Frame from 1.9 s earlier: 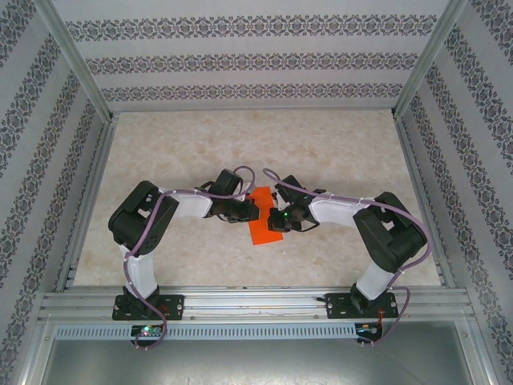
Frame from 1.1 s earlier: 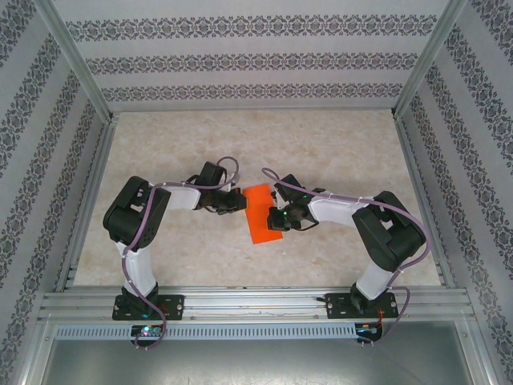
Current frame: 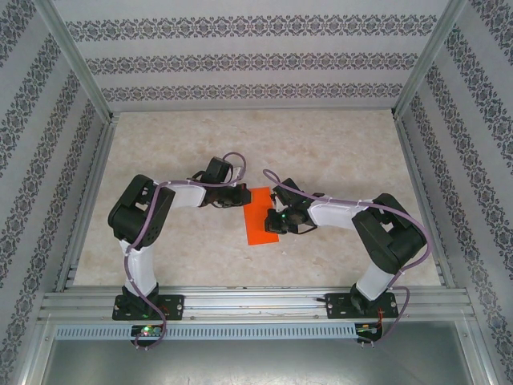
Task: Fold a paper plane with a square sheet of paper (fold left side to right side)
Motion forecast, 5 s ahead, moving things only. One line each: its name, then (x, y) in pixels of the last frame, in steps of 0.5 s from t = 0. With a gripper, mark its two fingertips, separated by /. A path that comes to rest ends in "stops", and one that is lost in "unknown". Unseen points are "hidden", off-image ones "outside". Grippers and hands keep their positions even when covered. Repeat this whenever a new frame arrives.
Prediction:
robot's left gripper: (251, 200)/(251, 200) (250, 199)/(250, 199) (245, 188)/(245, 188) (233, 183)/(233, 183) (251, 214)/(251, 214) stops
robot's right gripper: (267, 230)/(267, 230) (267, 230)/(267, 230) (267, 230)/(267, 230) (267, 230)/(267, 230) (266, 230)/(266, 230) (263, 230)/(268, 231) (276, 233)/(283, 236) (272, 241)/(279, 243) (271, 240)/(277, 243) (269, 233)/(275, 236) (267, 223)/(272, 226)

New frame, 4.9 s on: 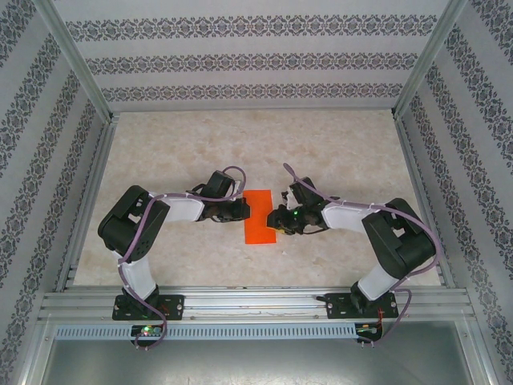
robot's left gripper: (250, 215)/(250, 215) (250, 215)/(250, 215) (247, 213)/(251, 213) (250, 222)/(262, 230) (261, 231)/(276, 246) (264, 231)/(269, 237) (266, 236)/(266, 236) (261, 233)/(261, 233) (261, 233)/(262, 233) (259, 231)/(259, 231) (252, 228)/(252, 228)
robot's right gripper: (267, 226)/(272, 228) (267, 217)/(271, 219) (269, 216)/(269, 216) (268, 216)/(268, 216) (268, 216)/(268, 216) (268, 216)/(268, 216) (270, 204)/(275, 208) (287, 216)/(287, 216) (272, 238)/(273, 238) (272, 244)/(272, 244) (273, 244)/(273, 244)

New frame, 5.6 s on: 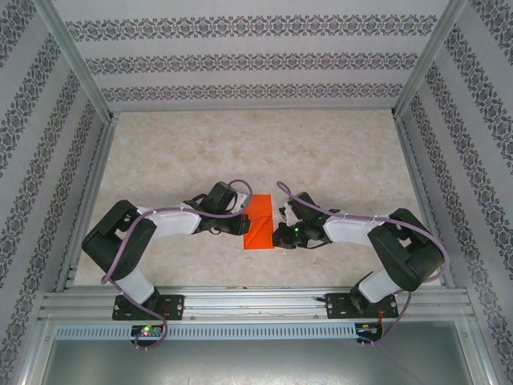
robot's right gripper: (273, 244)/(273, 244) (273, 244)/(273, 244) (273, 244)/(273, 244) (273, 244)/(273, 244) (273, 244)/(273, 244) (270, 234)/(270, 235) (257, 224)/(257, 224) (257, 227)/(257, 227) stops

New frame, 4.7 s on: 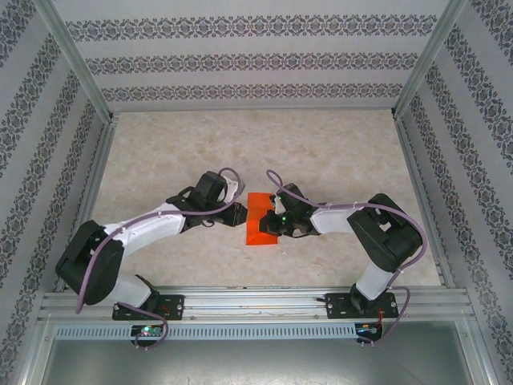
robot's left gripper: (245, 215)/(247, 216) (250, 239)/(251, 239) (253, 241)/(253, 241) (253, 243)/(254, 243) (253, 245)/(253, 245) (254, 239)/(254, 239) stops

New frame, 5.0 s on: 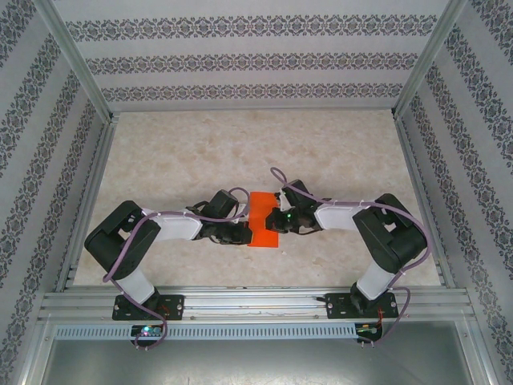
robot's left gripper: (251, 241)/(251, 241) (251, 241)/(251, 241) (251, 241)/(252, 241) (251, 239)/(251, 239) (262, 229)/(262, 229) (266, 231)/(266, 231) (262, 234)/(262, 234) (258, 237)/(258, 237) (254, 240)/(254, 240) (248, 243)/(249, 243) (243, 245)/(243, 245)
robot's right gripper: (267, 227)/(267, 227) (279, 218)/(279, 218) (274, 214)/(274, 214) (272, 222)/(272, 222) stops

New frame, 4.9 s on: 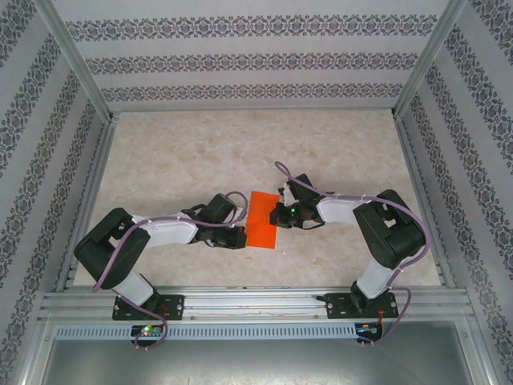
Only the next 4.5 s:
orange paper sheet: (263, 220) (263, 221) (263, 221) (263, 221) (262, 219) (263, 213) (264, 206) (275, 166) (268, 160) (262, 164)
robot's left gripper: (244, 245)/(245, 245) (234, 234)/(244, 236) (244, 221)/(253, 222) (253, 221)/(254, 221) (248, 214)/(248, 214) (247, 212)/(247, 212) (236, 203)/(246, 204) (217, 182)/(229, 183) (243, 172)/(244, 174) (252, 174)/(251, 175)
robot's right gripper: (271, 223)/(271, 223) (273, 203)/(283, 207) (290, 201)/(307, 208) (293, 202)/(303, 207) (269, 208)/(277, 212) (261, 208)/(264, 210) (267, 200)/(267, 200) (285, 169)/(285, 169) (274, 162)/(274, 162) (268, 165)/(268, 165)

